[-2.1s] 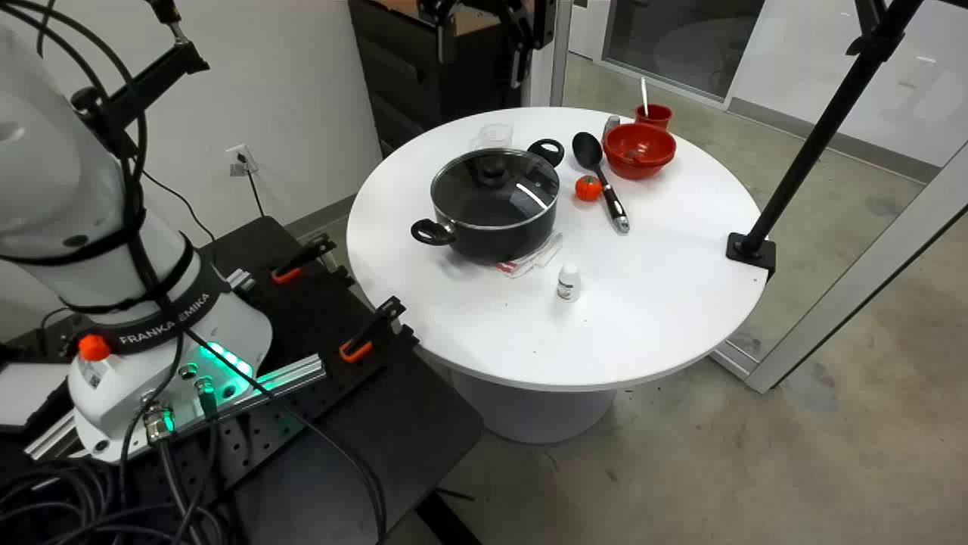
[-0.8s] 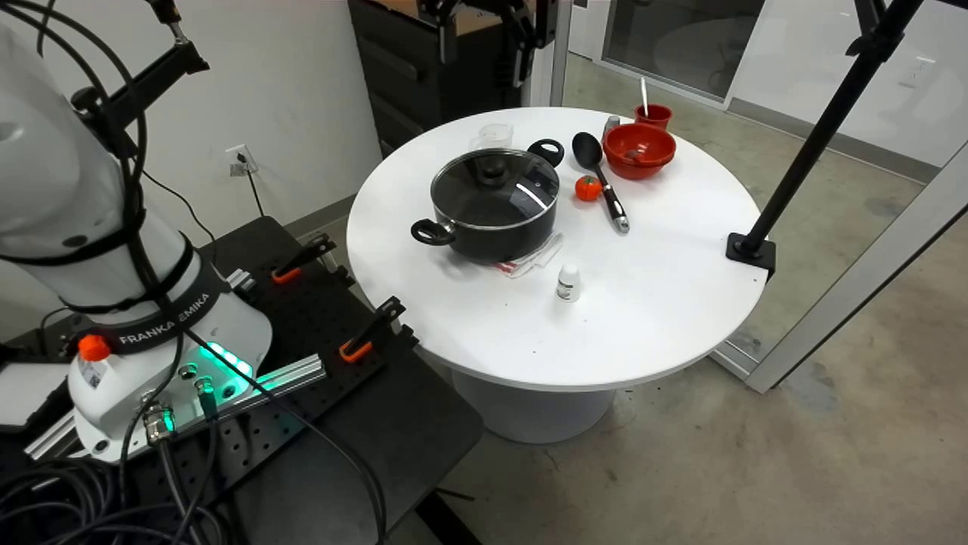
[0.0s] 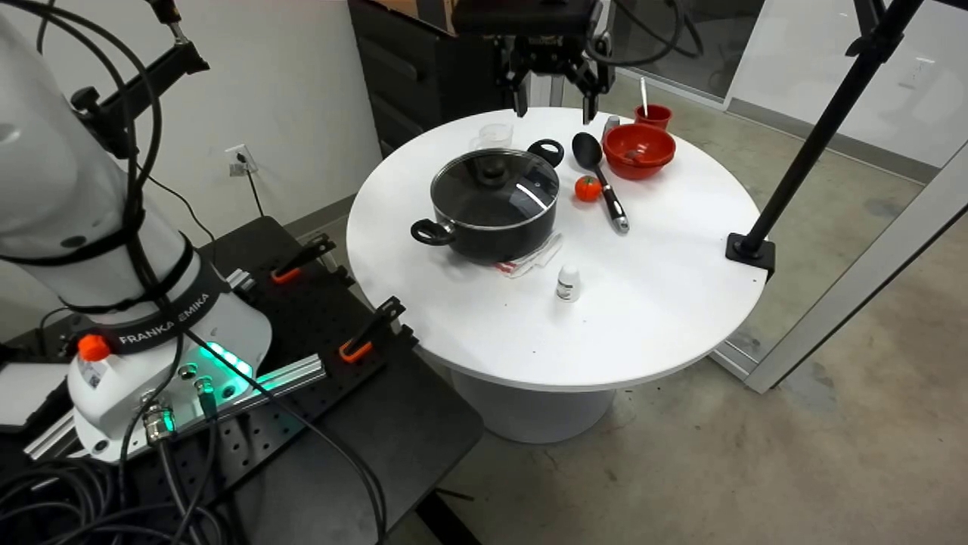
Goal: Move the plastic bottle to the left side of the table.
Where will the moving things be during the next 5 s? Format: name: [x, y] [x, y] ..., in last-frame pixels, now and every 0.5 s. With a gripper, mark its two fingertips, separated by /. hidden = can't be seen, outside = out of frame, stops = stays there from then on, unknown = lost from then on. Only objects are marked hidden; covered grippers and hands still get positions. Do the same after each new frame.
small white plastic bottle: [569, 283] [569, 283] [569, 283] [569, 283] [569, 283] [574, 274] [589, 245] [604, 217] [598, 150] [557, 34] [463, 27]
gripper: [587, 122]/[527, 116] [601, 190]/[545, 177] [605, 229]/[553, 216] [606, 247]/[557, 235] [594, 271]/[547, 257] [590, 280]/[548, 267] [580, 279]/[562, 274] [592, 254]/[574, 250] [632, 155]/[610, 155] [565, 14]/[543, 21] [469, 4]/[450, 11]

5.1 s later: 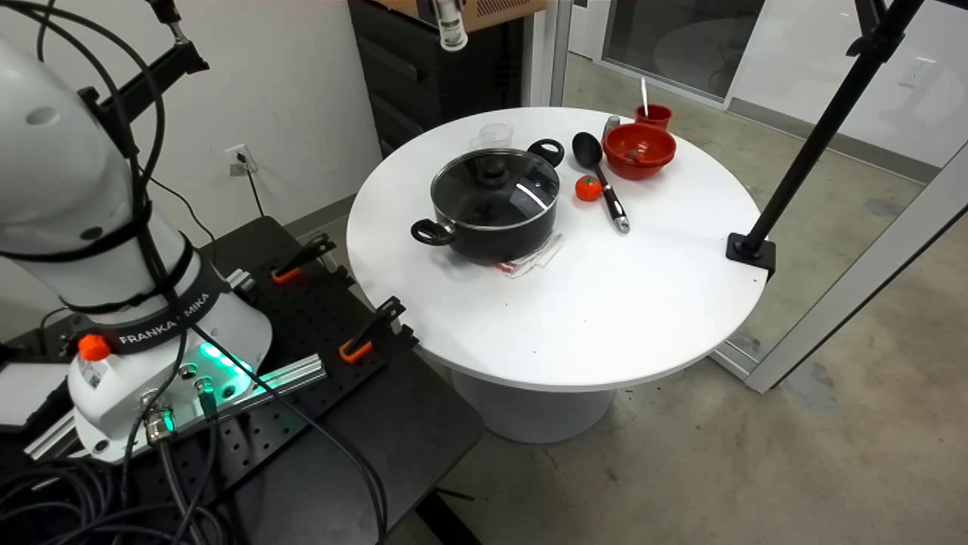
small white plastic bottle: [451, 26] [403, 80] [391, 109] [403, 109] [420, 95] [428, 115] [434, 144] [434, 159] [439, 166] stops
gripper: [461, 10]/[442, 17] [410, 69]/[394, 75] [395, 105]/[380, 113] [413, 88]/[399, 96] [427, 84]/[413, 93] [434, 103]/[420, 110] [443, 139]/[428, 145] [442, 151]/[429, 155] [444, 158]/[432, 162] [451, 157]/[431, 164] [458, 139]/[424, 149]

